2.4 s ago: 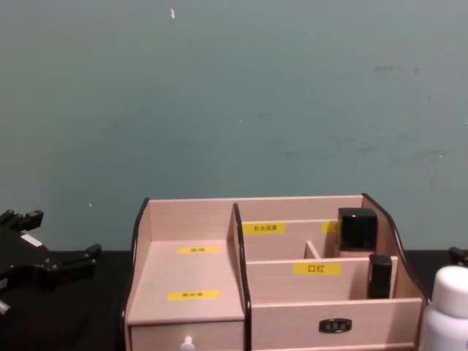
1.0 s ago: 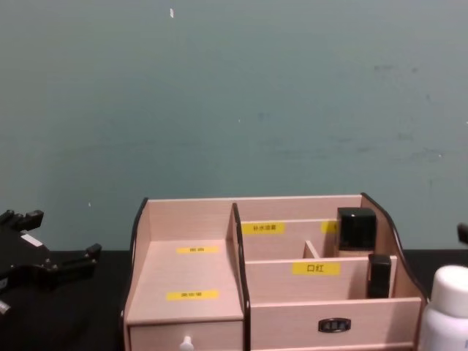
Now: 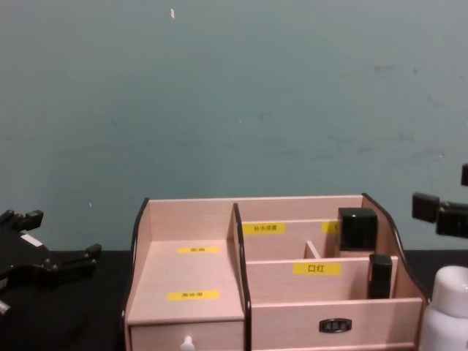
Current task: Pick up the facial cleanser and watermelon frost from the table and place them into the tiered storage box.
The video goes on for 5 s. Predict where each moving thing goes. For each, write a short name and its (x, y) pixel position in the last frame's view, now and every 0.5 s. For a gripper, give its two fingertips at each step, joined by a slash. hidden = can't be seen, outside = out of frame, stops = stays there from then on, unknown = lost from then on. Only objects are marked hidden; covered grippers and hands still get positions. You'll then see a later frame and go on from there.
white spray bottle: (446, 338) (446, 338) (446, 338) (446, 338) (446, 338) (446, 338) (446, 338) (443, 332) (436, 316) (387, 203) (325, 170)
right gripper: (415, 205)/(464, 175) (435, 243)/(467, 208) (441, 285)/(467, 245) (431, 315)/(465, 272) (418, 336)/(459, 291) (407, 342)/(451, 297) (402, 338)/(441, 299) (403, 325)/(431, 302) (395, 300)/(425, 279) (348, 182)/(382, 164) (290, 149)/(320, 133)

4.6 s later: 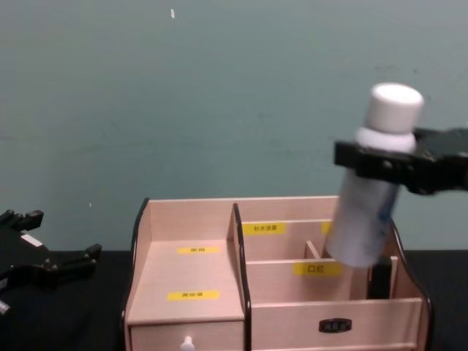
white spray bottle: (374, 175) (312, 168) (300, 180) (290, 191) (285, 205) (282, 221) (280, 227) (276, 229) stops
right gripper: (337, 154)/(371, 137) (278, 148)/(307, 132) (267, 162)/(295, 144) (258, 175)/(284, 156) (254, 189)/(280, 170) (253, 206)/(279, 187) (253, 209)/(286, 187) (263, 160)/(304, 137) (289, 135)/(333, 112) (371, 220)/(388, 179) (357, 318)/(366, 259)

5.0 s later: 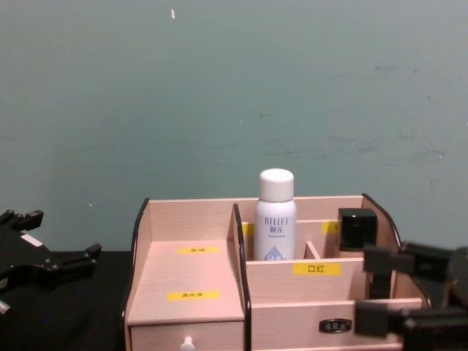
right gripper: (357, 318)/(366, 259) (325, 350)/(333, 312) (312, 350)/(319, 350) (333, 350)/(341, 350) outside outside outside outside outside outside outside

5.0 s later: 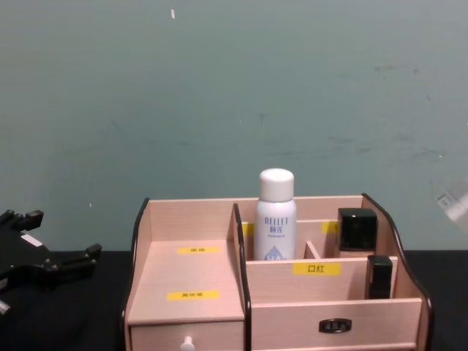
cream jar with blue lid: hidden hidden hidden (257, 328) (234, 308) (205, 283) (188, 268) stops
right gripper: outside outside (284, 350)/(294, 350) (240, 334)/(256, 291) (204, 308)/(227, 259) (173, 280)/(203, 237) (155, 263)/(188, 224) (155, 261)/(188, 224) (154, 260)/(189, 224) (157, 244)/(195, 209) (161, 224)/(203, 191)

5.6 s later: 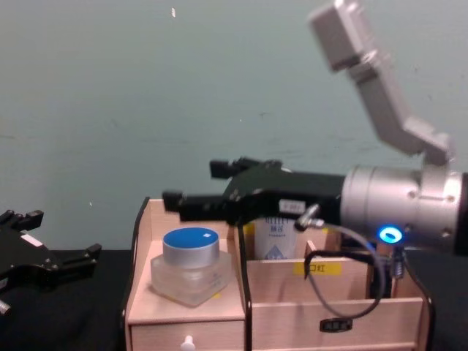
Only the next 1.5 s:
right gripper: (165, 201)/(212, 169) (261, 134)/(313, 116) (387, 155)/(443, 132) (427, 195)/(467, 167)

